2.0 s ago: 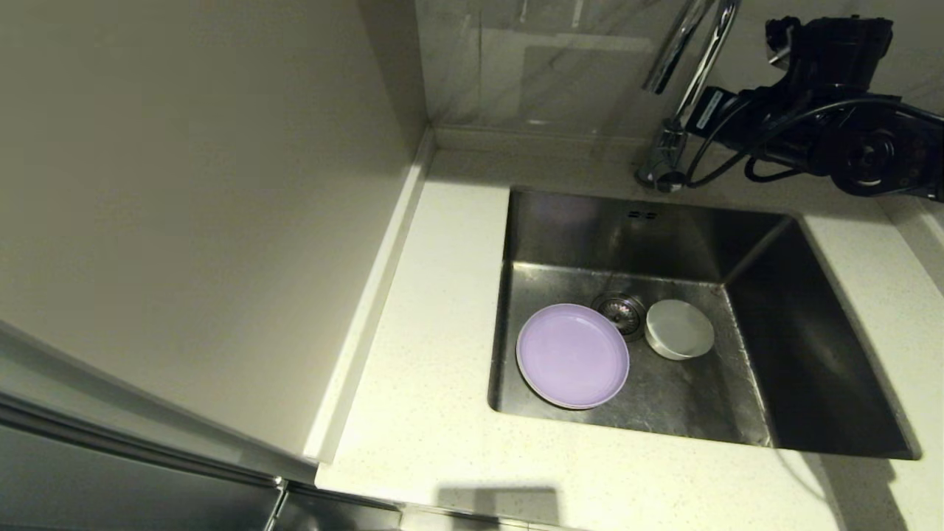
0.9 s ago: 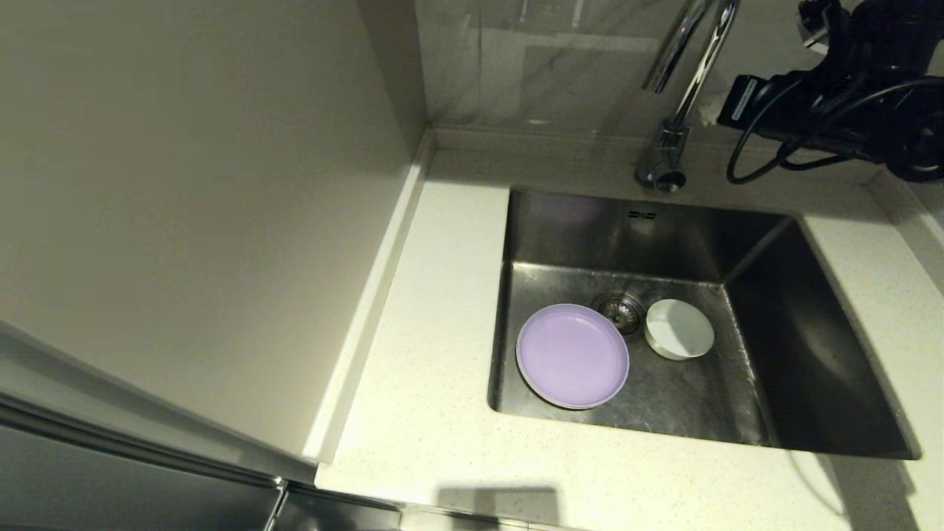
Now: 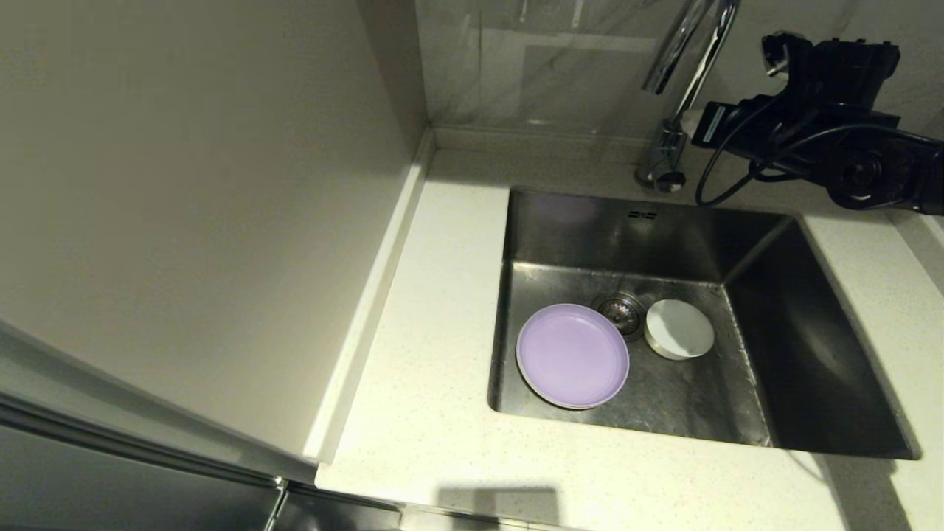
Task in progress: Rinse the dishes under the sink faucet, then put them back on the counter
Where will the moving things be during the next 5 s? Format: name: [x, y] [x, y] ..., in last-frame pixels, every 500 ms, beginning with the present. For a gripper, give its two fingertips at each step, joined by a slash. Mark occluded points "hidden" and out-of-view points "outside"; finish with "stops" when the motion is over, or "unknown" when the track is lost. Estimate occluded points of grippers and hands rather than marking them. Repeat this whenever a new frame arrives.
chrome faucet lever: [681, 146] [677, 161] stops
robot's right gripper: [686, 122]/[687, 122] [681, 146]/[682, 146] [697, 139]/[698, 139] [771, 93]/[772, 93] [876, 198]/[878, 198] [939, 348]/[941, 348] outside outside outside outside outside

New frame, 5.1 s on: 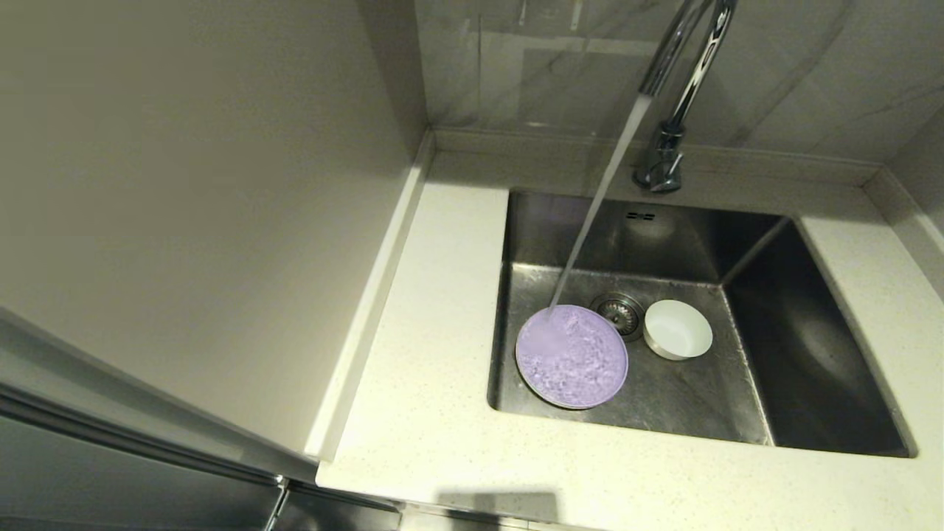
robot's right gripper: outside outside outside outside outside outside outside outside outside outside [862, 228]/[863, 229]

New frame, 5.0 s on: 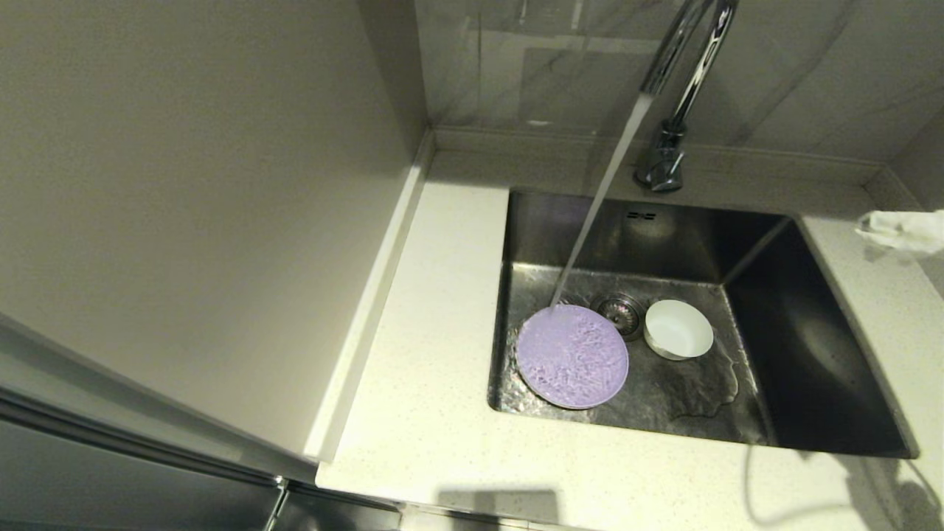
chrome faucet lever: [676, 165] [676, 165] [676, 165] [676, 165] [679, 162] [683, 155] [691, 150] stops
robot's right gripper: [862, 228]/[863, 229] [701, 185]/[702, 186] [672, 206]/[672, 207] [666, 184]/[667, 185] [664, 170]/[665, 171] [661, 150]/[661, 151] [664, 126]/[664, 127] [692, 89]/[693, 90] [788, 35]/[789, 36] outside outside

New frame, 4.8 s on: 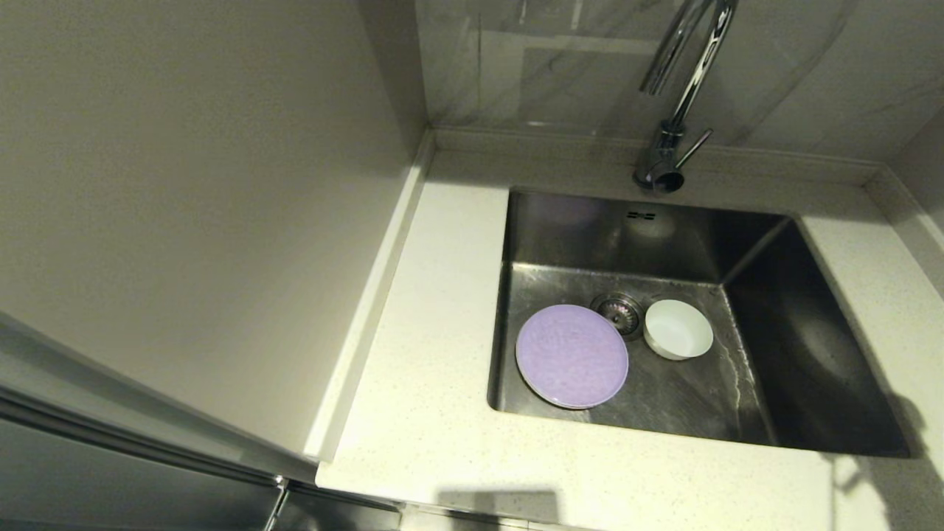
robot's right gripper: outside outside outside [825, 343]/[827, 343] [775, 334]/[776, 334] [719, 330]/[743, 323] [674, 306]/[717, 294] [649, 310]/[695, 297] [642, 320]/[688, 306] [636, 329]/[681, 314] [632, 327]/[676, 313]

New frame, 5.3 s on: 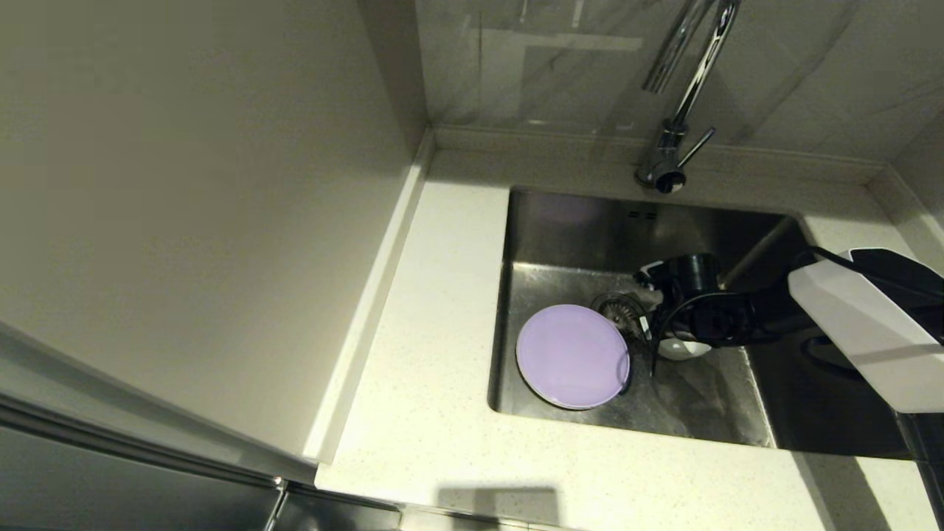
white bowl: [679, 329] [685, 318] [713, 303] [686, 273] [650, 240] [663, 243] [739, 270] [833, 255] [900, 239] [892, 227] [878, 239]
robot's right gripper: [638, 328]/[670, 318] [661, 324]/[662, 324] [677, 308]/[679, 308] [657, 272]/[658, 272] [647, 158]/[647, 160] [650, 192]/[649, 194] [734, 276]/[735, 276] [835, 270]/[837, 269] [857, 265]/[859, 264] [847, 234]/[849, 234] [843, 247]/[848, 245]

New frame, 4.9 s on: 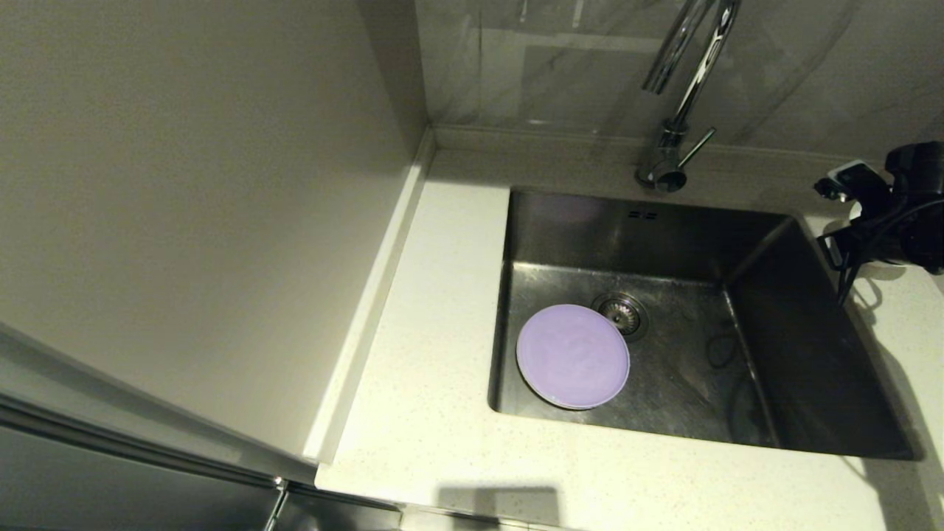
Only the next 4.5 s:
robot's right gripper: [845, 244]/[846, 243] [825, 250]/[866, 238] [816, 199]/[879, 180] [735, 214]/[796, 198] [699, 301]/[756, 283] [643, 331]/[688, 318] [616, 344]/[655, 332] [598, 342]/[634, 326] [595, 342]/[631, 327] [598, 347]/[628, 332]

